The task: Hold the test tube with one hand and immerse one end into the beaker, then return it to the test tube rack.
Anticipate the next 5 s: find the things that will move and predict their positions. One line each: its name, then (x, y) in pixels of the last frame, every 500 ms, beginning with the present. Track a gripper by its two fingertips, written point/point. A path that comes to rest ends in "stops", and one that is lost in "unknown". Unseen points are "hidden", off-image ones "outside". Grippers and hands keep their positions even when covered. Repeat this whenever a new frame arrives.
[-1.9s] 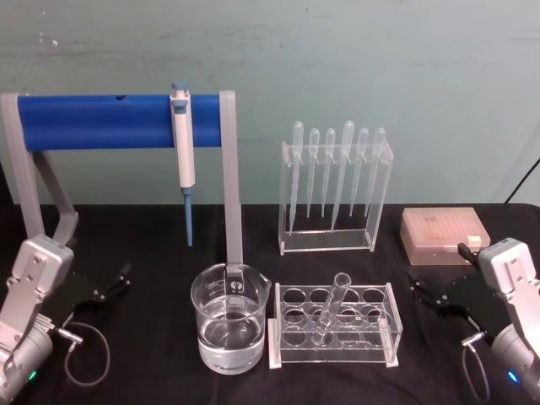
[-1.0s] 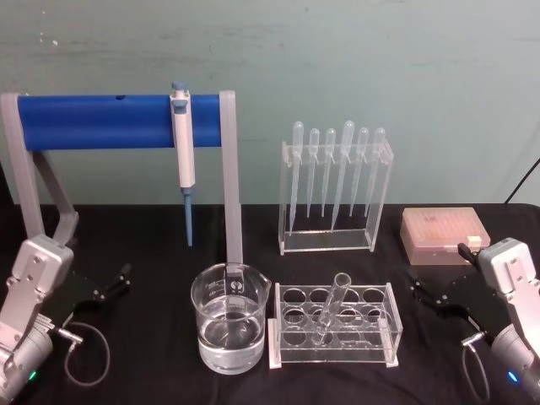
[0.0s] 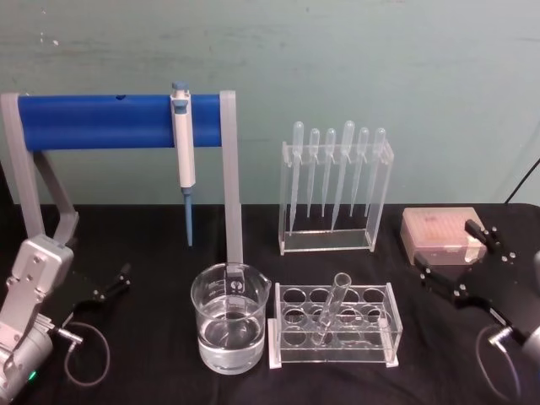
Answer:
clear glass test tube: (331, 309) (331, 309) (331, 309) (331, 309) (331, 309) (331, 309) (332, 305) (327, 278) (329, 240) (275, 211) (251, 232)
robot's right gripper: (419, 258)/(467, 226) (386, 325)/(418, 274) (340, 331)/(363, 275) (317, 321)/(338, 266) (316, 320)/(337, 267) (320, 307)/(332, 276) (325, 298)/(330, 285) (316, 269)/(321, 256) (317, 220)/(323, 208) (260, 188)/(265, 175) (218, 209)/(223, 195)

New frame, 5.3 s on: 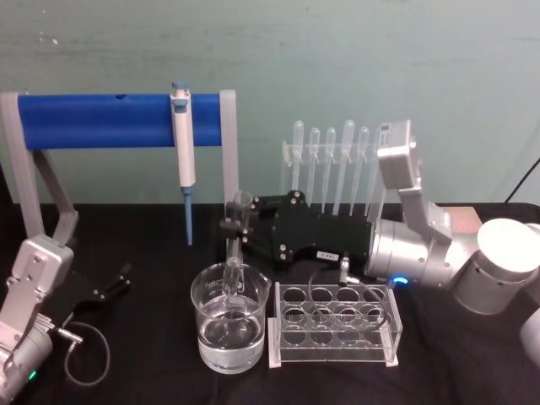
clear glass test tube: (236, 244) (233, 268) (232, 285) stops
robot's right gripper: (224, 228)/(229, 215) (219, 259)/(223, 246) (219, 272)/(223, 259) stops

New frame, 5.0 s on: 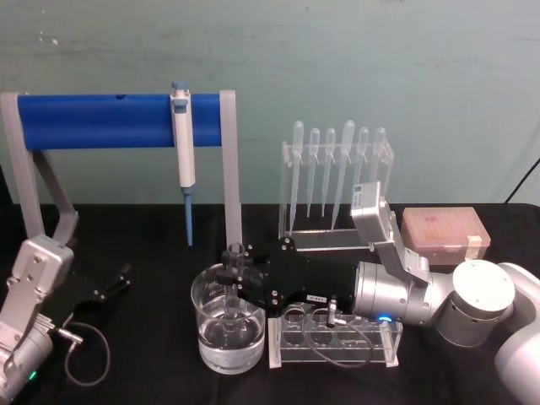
clear glass test tube: (233, 289) (233, 289) (233, 289) (233, 287) (233, 281) (230, 254) (246, 226) (276, 230) (310, 241) (337, 253) (339, 264)
robot's right gripper: (221, 275)/(225, 262) (221, 275)/(225, 262) (221, 275)/(225, 262) (221, 275)/(225, 262) (221, 267)/(225, 254) (216, 236)/(219, 222) (234, 207)/(238, 192) (266, 212)/(270, 197) (313, 229)/(317, 214) (327, 237)/(332, 222) (329, 251)/(334, 237)

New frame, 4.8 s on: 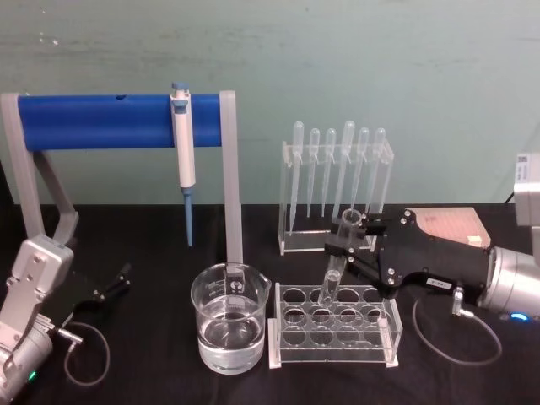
clear glass test tube: (338, 258) (339, 273) (339, 278) (338, 285) (337, 292) (336, 297) (335, 302) (334, 306) stops
robot's right gripper: (329, 244)/(334, 230) (331, 258)/(336, 244) (331, 262)/(336, 249) (332, 268)/(337, 255) (329, 278)/(334, 265) (328, 286)/(333, 273) (326, 295)/(331, 282) (325, 297)/(331, 282) (319, 308)/(334, 270) (314, 312)/(334, 257) (322, 279)/(348, 221)

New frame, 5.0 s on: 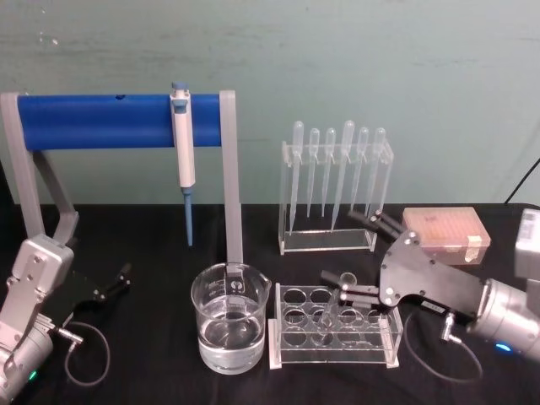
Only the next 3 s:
robot's right gripper: (322, 279)/(348, 221) (377, 227)/(423, 188) (385, 258)/(432, 240) (380, 264)/(427, 245) stops

